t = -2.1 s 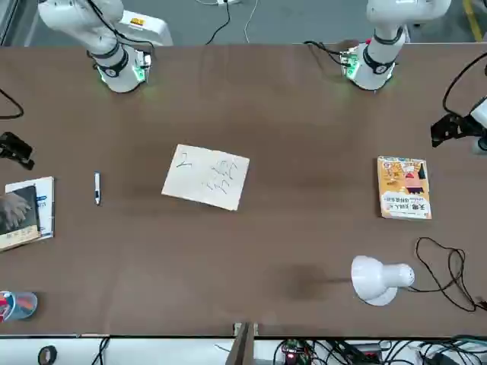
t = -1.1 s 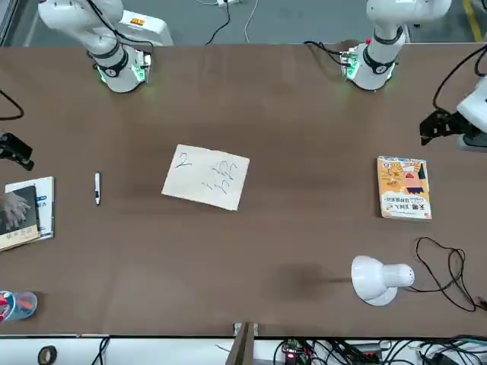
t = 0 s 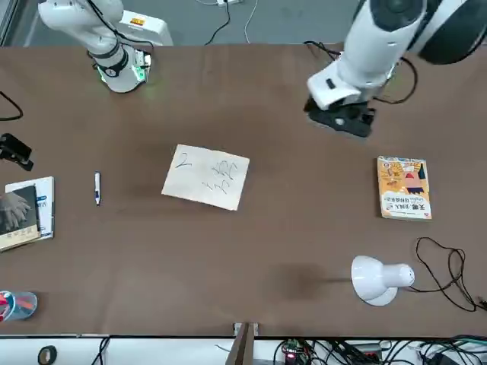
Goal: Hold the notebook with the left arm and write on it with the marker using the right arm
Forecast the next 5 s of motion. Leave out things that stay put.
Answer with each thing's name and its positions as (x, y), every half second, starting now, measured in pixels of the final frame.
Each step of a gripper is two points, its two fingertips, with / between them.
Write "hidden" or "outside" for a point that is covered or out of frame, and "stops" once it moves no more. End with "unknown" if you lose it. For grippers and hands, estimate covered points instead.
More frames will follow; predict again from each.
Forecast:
right gripper: (337, 129)/(341, 130) (301, 130)/(305, 131) (272, 132)/(276, 133) (256, 137)/(260, 138) (250, 145)/(254, 146) (249, 155)/(253, 157) (245, 163)/(249, 164) (242, 168)/(246, 169) (242, 173)/(245, 175) (241, 176)/(245, 178) (242, 178)/(246, 179)

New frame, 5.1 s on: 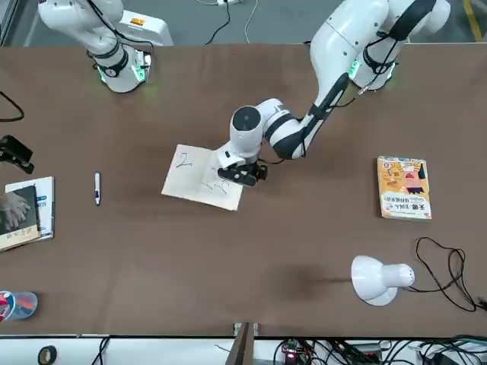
left gripper: (34, 167)/(31, 173) (34, 167)/(30, 173) (34, 167)/(30, 173) (34, 167)/(31, 173) (34, 167)/(31, 173) (34, 167)/(31, 173) (40, 167)/(36, 174) (60, 166)/(58, 173) (74, 158)/(72, 164) (81, 157)/(72, 163) (85, 162)/(69, 169)

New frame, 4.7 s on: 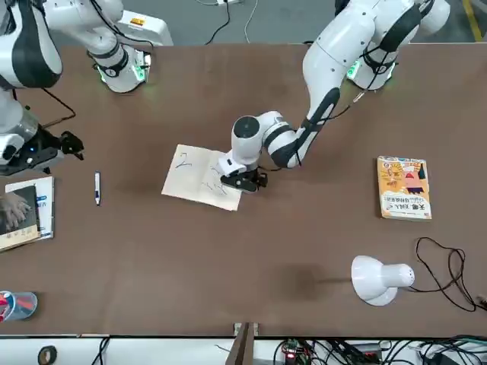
left gripper: (83, 158)/(70, 164) (86, 164)/(68, 173) (91, 170)/(68, 181) (96, 176)/(75, 186) (95, 180)/(75, 190) (98, 181)/(78, 190) (101, 181)/(82, 190) (105, 182)/(86, 191) (107, 183)/(88, 191) stops

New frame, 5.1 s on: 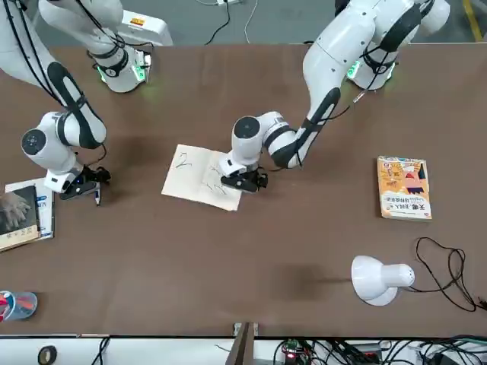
white and blue marker: (97, 189) (97, 189) (97, 188) (101, 188) (122, 184) (137, 178) (155, 173) (166, 168) (174, 165) (180, 162) (181, 161)
left gripper: (109, 184)/(90, 192) (103, 188)/(94, 191) (100, 188)/(95, 190) (104, 187)/(99, 189) (126, 183)/(121, 185) (140, 178)/(135, 180) (158, 173)/(153, 173) (169, 170)/(165, 168) (176, 168)/(173, 165) (183, 165)/(180, 162) (184, 164)/(180, 161)

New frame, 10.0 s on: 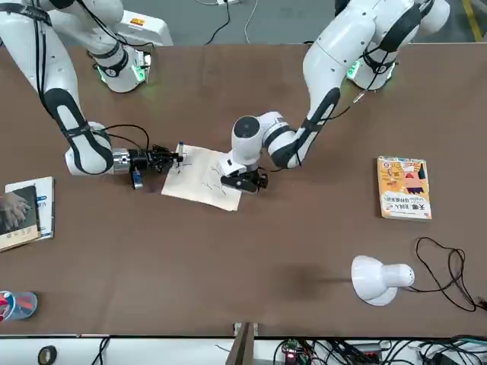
white and blue marker: (180, 157) (180, 156) (181, 155) (183, 154) (184, 153) (184, 153) (183, 156) (181, 159) (180, 163) (176, 166) (175, 166)
left gripper: (183, 160)/(180, 157) (183, 159)/(180, 156) (184, 158)/(181, 155) (186, 157)/(182, 154) (187, 156)/(183, 153) (187, 157)/(183, 153) (186, 159)/(182, 156) (184, 162)/(181, 159) (182, 165)/(179, 162) (179, 168)/(175, 165) (178, 169)/(174, 166)

